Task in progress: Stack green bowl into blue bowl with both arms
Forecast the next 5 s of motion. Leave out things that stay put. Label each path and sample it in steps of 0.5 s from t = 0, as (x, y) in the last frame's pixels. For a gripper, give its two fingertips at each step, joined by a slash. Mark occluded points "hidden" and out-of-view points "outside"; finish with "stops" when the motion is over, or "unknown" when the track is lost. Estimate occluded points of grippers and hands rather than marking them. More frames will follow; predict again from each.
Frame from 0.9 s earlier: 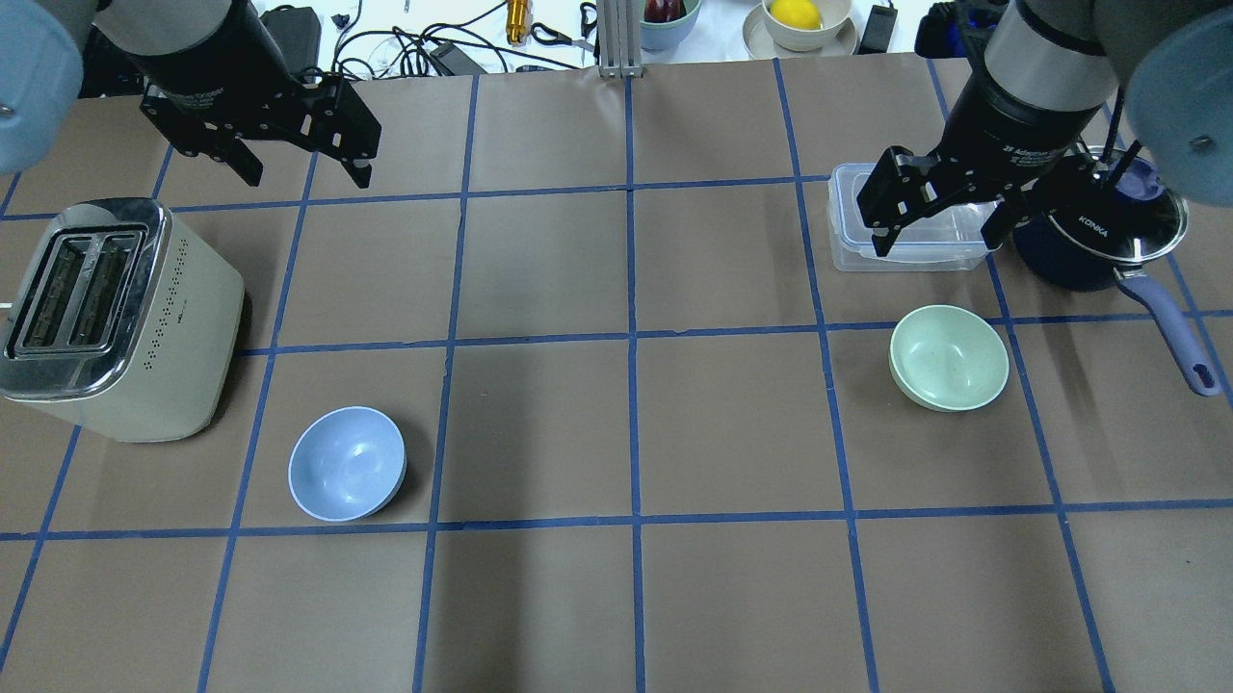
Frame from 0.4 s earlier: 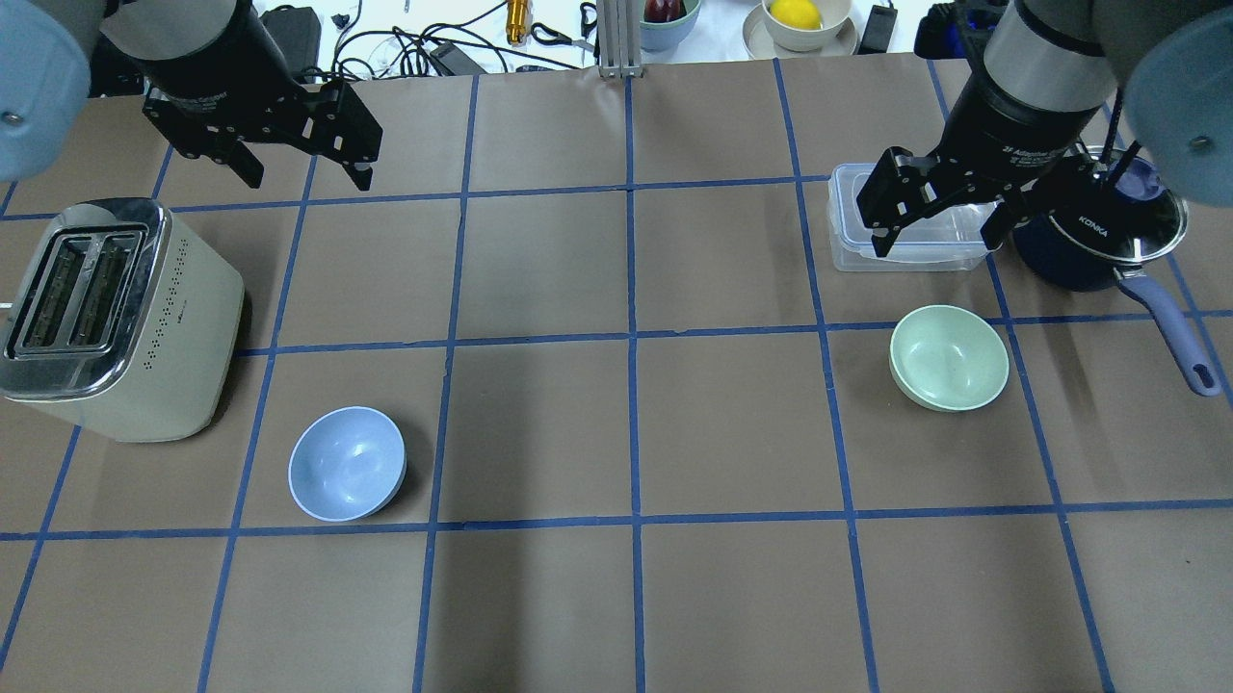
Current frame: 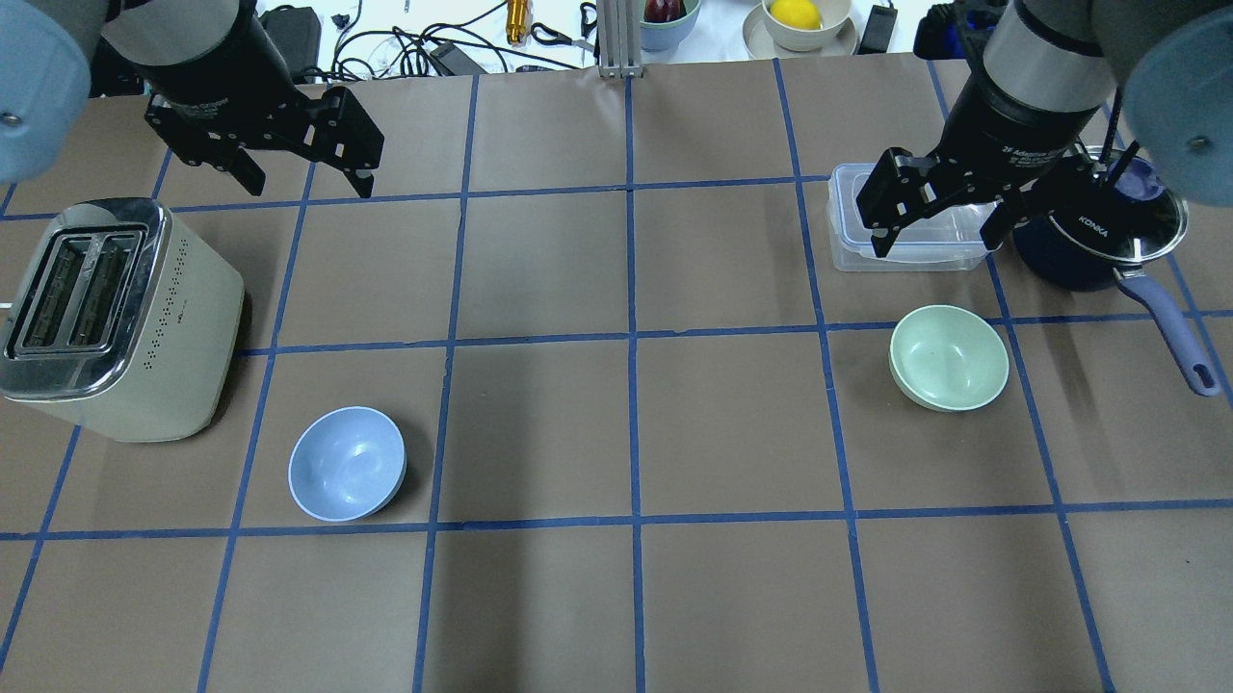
blue bowl: (347, 464) (347, 464) (347, 464) (347, 464) (377, 437) (429, 389) (482, 341) (578, 280) (601, 277) stops
green bowl: (948, 358) (948, 358) (948, 358) (948, 358) (948, 358) (948, 358) (948, 358) (948, 356) (948, 333) (956, 294) (904, 260)
robot's left gripper: (264, 188)/(364, 190) (272, 235)/(371, 235) (331, 366)/(415, 363) (367, 470)/(440, 467) (397, 481)/(431, 480) (419, 458)/(423, 458) (533, 336)/(537, 335) (633, 267)/(637, 267) (646, 282)/(649, 282) (641, 264)/(678, 263) (506, 199)/(583, 201)
robot's right gripper: (880, 250)/(980, 244) (880, 250)/(980, 244) (881, 234)/(978, 227) (954, 228)/(1044, 230) (1003, 270)/(1081, 276) (970, 326)/(1041, 332) (954, 354)/(1020, 359) (971, 357)/(997, 359) (996, 334)/(1000, 334) (1003, 303)/(1006, 303) (949, 271)/(952, 272)

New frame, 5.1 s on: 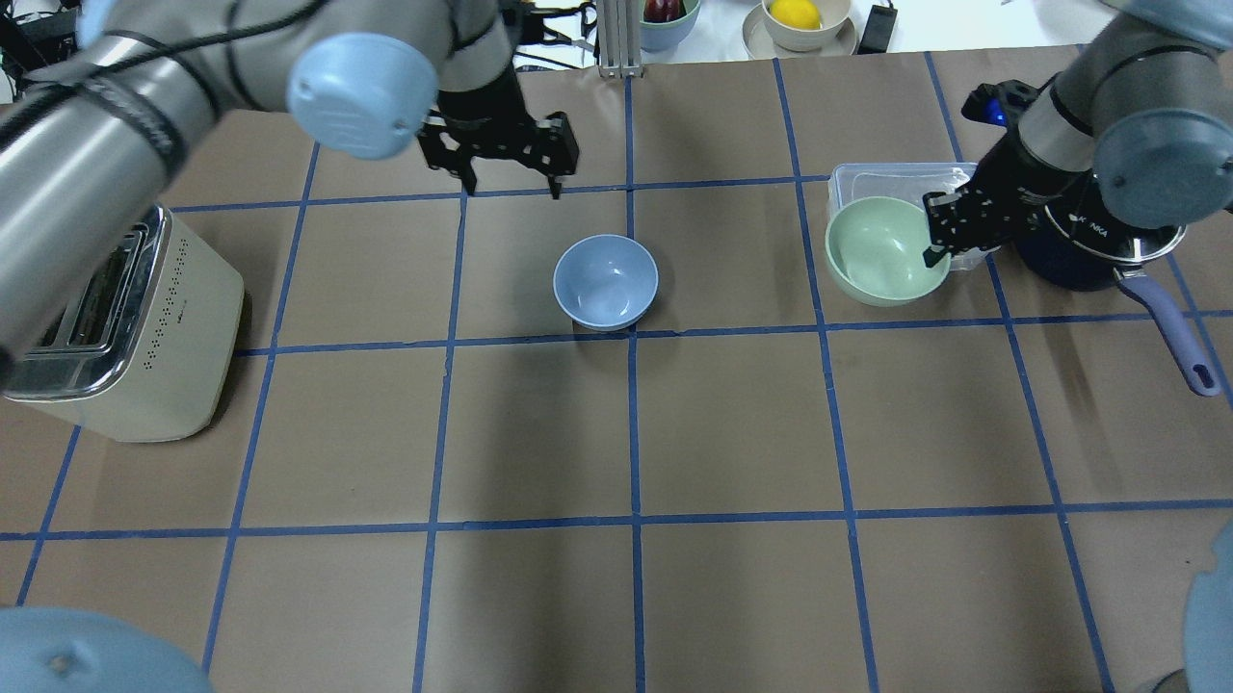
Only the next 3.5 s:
green bowl: (886, 250) (725, 230) (643, 247) (603, 263) (604, 271) stops
robot's left gripper: (446, 182)/(524, 186) (290, 166)/(383, 168) (300, 203)/(397, 207) stops
robot's right gripper: (914, 256)/(918, 257) (761, 244)/(764, 244) (669, 265)/(673, 266) (652, 272)/(655, 273) (634, 255)/(671, 260) (688, 193)/(762, 208) (819, 193)/(909, 205) (858, 202)/(958, 211)

